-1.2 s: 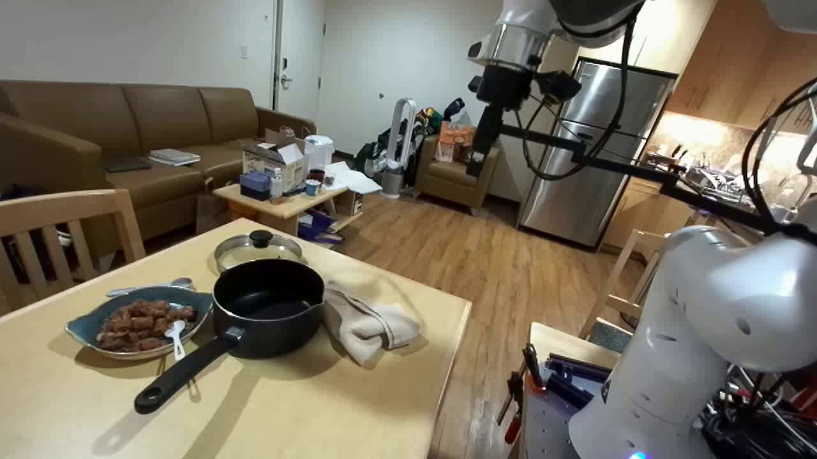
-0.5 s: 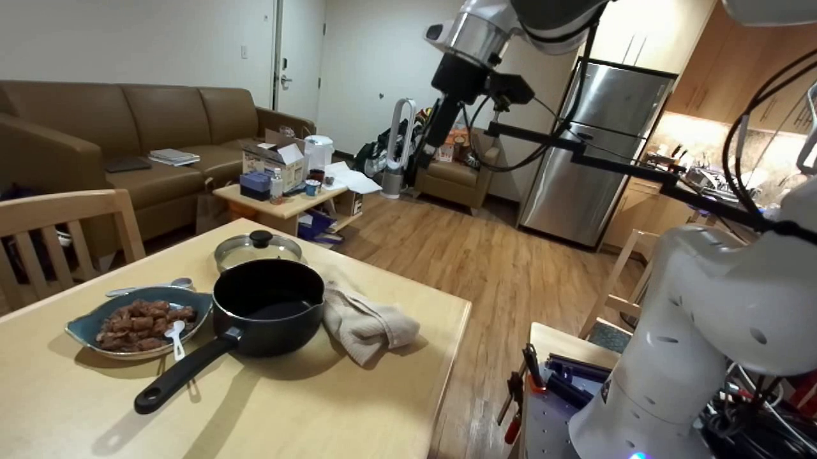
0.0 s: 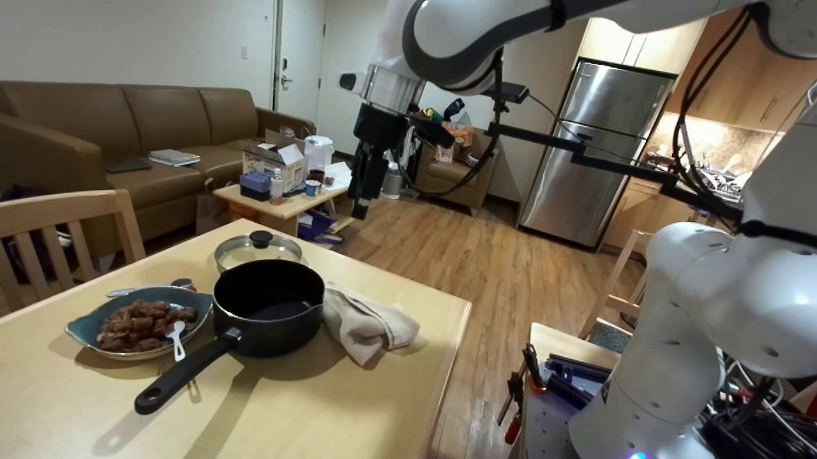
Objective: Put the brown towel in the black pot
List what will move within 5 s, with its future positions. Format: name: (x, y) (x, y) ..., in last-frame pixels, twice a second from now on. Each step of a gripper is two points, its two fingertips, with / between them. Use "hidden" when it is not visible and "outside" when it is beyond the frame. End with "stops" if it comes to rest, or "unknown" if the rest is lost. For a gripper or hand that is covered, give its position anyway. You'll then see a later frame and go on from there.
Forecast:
gripper: (353, 198)/(357, 216) (368, 211)/(371, 227) (385, 227)/(386, 248) (387, 238)/(389, 261) (399, 251)/(406, 278) (392, 257)/(399, 285) (375, 281)/(385, 310) (384, 292)/(394, 321) (377, 296)/(387, 325) (369, 310)/(377, 330) (358, 312)/(361, 318)

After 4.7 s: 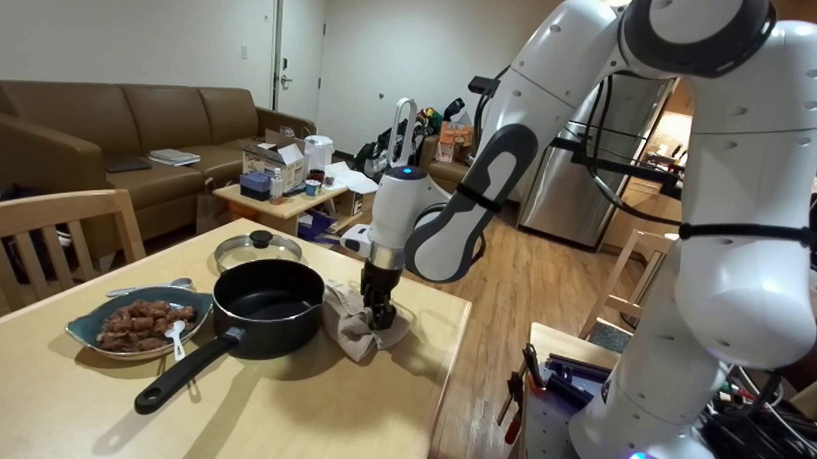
brown towel: (361, 323) (352, 314) (350, 277) (339, 241) (320, 233) (303, 247) (300, 280) (298, 289) (292, 281) (280, 286) (275, 290)
gripper: (367, 316)/(373, 329) (350, 292)/(351, 297) (354, 251)/(356, 255) (352, 207)/(353, 212) (329, 186)/(330, 191) (325, 219)/(326, 224) (321, 265)/(321, 269) (309, 295)/(310, 299) (311, 245)/(312, 249) (292, 263)/(293, 267) (284, 275)/(286, 283)

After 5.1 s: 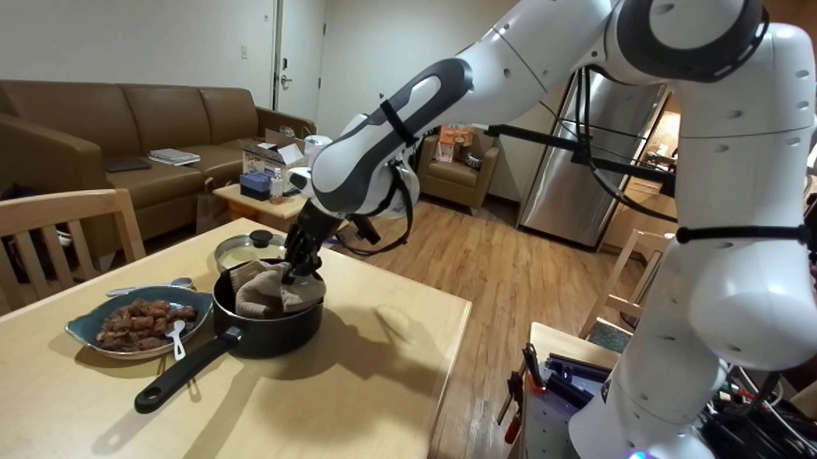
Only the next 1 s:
gripper: (283, 273)/(286, 282) (276, 231)/(281, 256) (333, 207)/(338, 234)

